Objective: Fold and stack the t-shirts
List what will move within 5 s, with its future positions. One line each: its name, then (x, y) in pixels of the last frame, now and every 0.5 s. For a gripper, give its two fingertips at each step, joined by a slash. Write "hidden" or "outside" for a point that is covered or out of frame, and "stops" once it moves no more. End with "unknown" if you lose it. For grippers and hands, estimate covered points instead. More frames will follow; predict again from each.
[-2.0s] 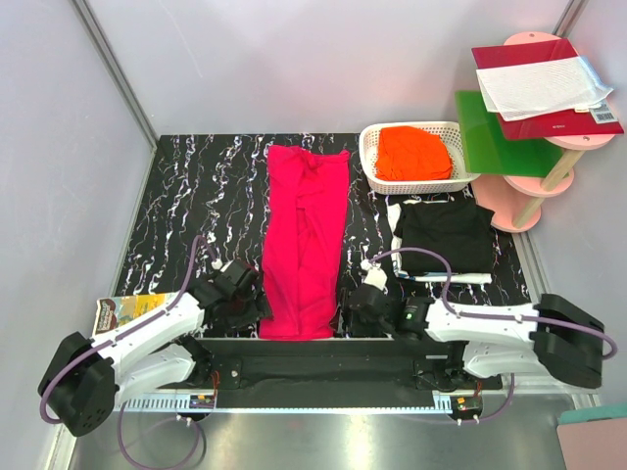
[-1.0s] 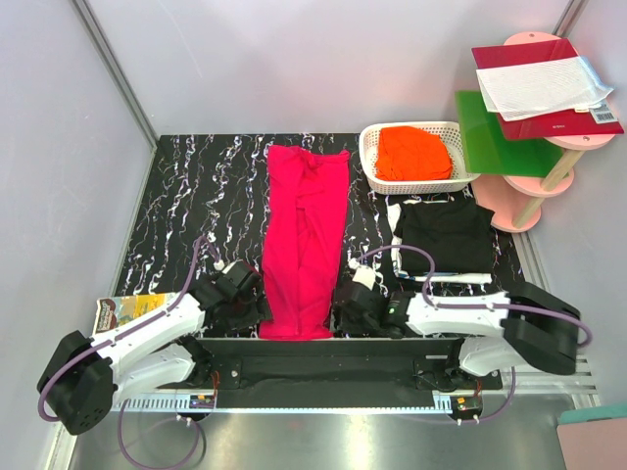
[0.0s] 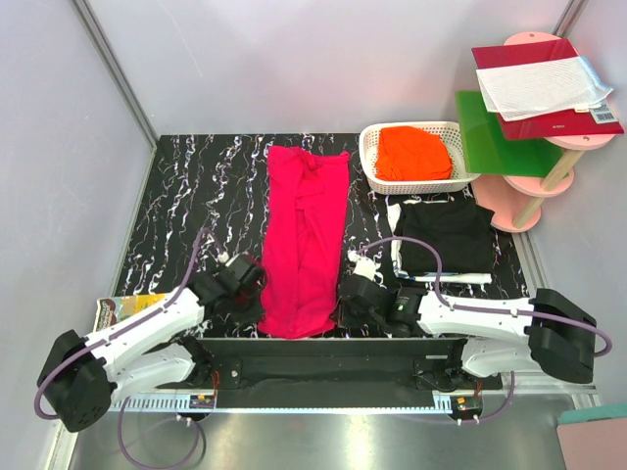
red t-shirt: (304, 243) (306, 219) (305, 212) (306, 206) (307, 206) (307, 206) (307, 206) (307, 206) (309, 207) (313, 211) (305, 233)
robot's left gripper: (264, 318)/(264, 318) (282, 260)/(282, 260) (273, 225)/(273, 225) (262, 218)/(290, 211) (258, 231)/(258, 231) (263, 246)/(263, 246) (263, 250)/(268, 248) (257, 264)/(283, 255) (274, 255)/(277, 254) (278, 259)/(278, 259) (277, 289)/(277, 289)
robot's right gripper: (333, 316)/(333, 316) (346, 270)/(346, 270) (333, 227)/(333, 227) (329, 215)/(343, 216) (334, 214)/(334, 214) (301, 233)/(301, 233) (311, 212)/(325, 212) (331, 238)/(358, 243) (328, 254)/(340, 258) (335, 266)/(335, 266) (345, 281)/(345, 281)

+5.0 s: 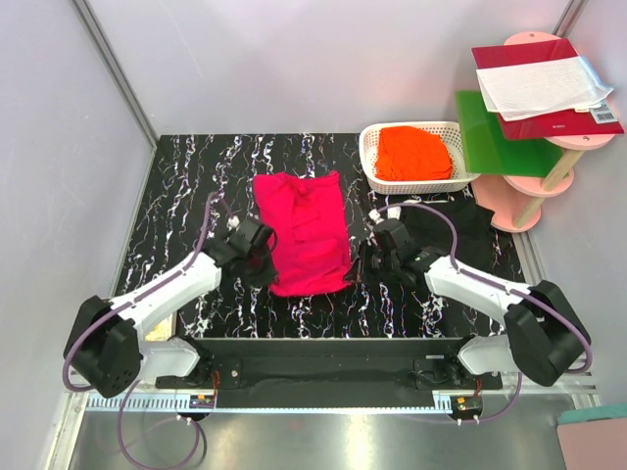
red t-shirt: (305, 234) (302, 214) (301, 207) (303, 195) (303, 195) (303, 195) (302, 194) (292, 187) (288, 185) (289, 186) (292, 193)
robot's left gripper: (277, 280)/(277, 280) (273, 226)/(273, 226) (272, 186)/(272, 186) (262, 200)/(286, 186) (262, 188)/(283, 178) (304, 214)/(304, 214) (297, 188)/(297, 188) (284, 180)/(284, 180) (267, 162)/(267, 162) (297, 178)/(297, 178) (293, 200)/(293, 200)
robot's right gripper: (346, 279)/(346, 279) (329, 210)/(329, 210) (333, 184)/(333, 184) (317, 163)/(344, 165) (332, 164)/(355, 165) (327, 185)/(327, 185) (322, 191)/(322, 191) (320, 196)/(320, 196) (321, 201)/(321, 201) (327, 206)/(327, 206) (337, 189)/(337, 189)

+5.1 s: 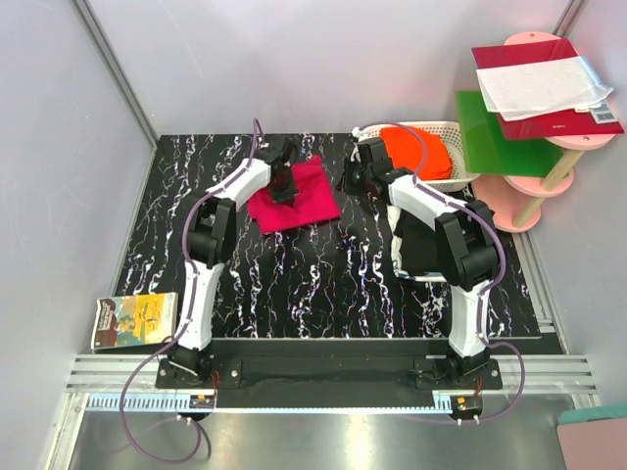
red t-shirt: (293, 195) (300, 268) (299, 271) (297, 269) (295, 267) (293, 265) stops
robot's left gripper: (293, 205)/(293, 205) (298, 276)/(299, 275) (272, 251)/(298, 247) (257, 256)/(269, 253) (260, 246)/(260, 246) (252, 230)/(271, 223) (270, 251)/(270, 251) (283, 235)/(283, 235) (282, 230)/(282, 230) (242, 227)/(267, 212) (234, 289)/(260, 271)
robot's right gripper: (337, 188)/(337, 188) (341, 197)/(341, 197) (335, 199)/(346, 199) (322, 243)/(337, 241) (323, 250)/(334, 248) (329, 239)/(331, 238) (298, 273)/(298, 273) (291, 256)/(291, 256) (299, 246)/(299, 246) (309, 217)/(327, 215) (331, 273)/(354, 277)

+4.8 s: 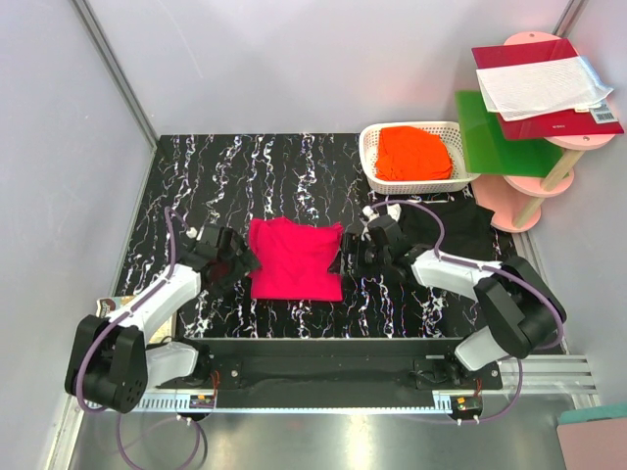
red t-shirt: (295, 261) (288, 260) (290, 258) (327, 255) (367, 247) (402, 228) (426, 218) (431, 226) (437, 222) (442, 227) (441, 226)
robot's left gripper: (235, 286)/(260, 267) (240, 285)/(265, 268) (242, 283)/(266, 267) (242, 284)/(267, 267) (242, 284)/(267, 268) (245, 283)/(271, 268) (247, 282)/(273, 268) (267, 278)/(294, 267) (284, 273)/(312, 265) (292, 272)/(321, 266) (363, 223)/(363, 223)
robot's right gripper: (329, 270)/(352, 273) (314, 260)/(336, 264) (317, 263)/(317, 263) (361, 255)/(361, 255) (400, 234)/(400, 234) (437, 206)/(437, 206) (465, 215)/(465, 215) (468, 243)/(468, 243) (480, 222)/(480, 222) (471, 226)/(498, 240) (469, 193)/(501, 214)

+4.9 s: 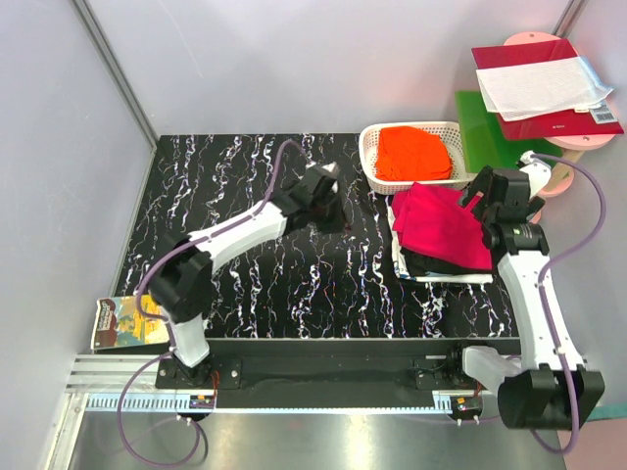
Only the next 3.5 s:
red t-shirt: (441, 226) (441, 226) (443, 225) (444, 230) (442, 239) (436, 238) (435, 235) (434, 233)
robot's left gripper: (351, 228)/(352, 228) (386, 241)/(403, 234) (403, 236)/(413, 231) (427, 232)/(427, 232) (407, 279)/(426, 275) (357, 260)/(388, 259) (339, 253)/(372, 254) unknown
robot's right gripper: (471, 194)/(504, 215) (450, 212)/(481, 231) (446, 218)/(476, 237) (444, 221)/(475, 239) (440, 225)/(470, 243) (436, 225)/(436, 225) (416, 219)/(416, 219) unknown

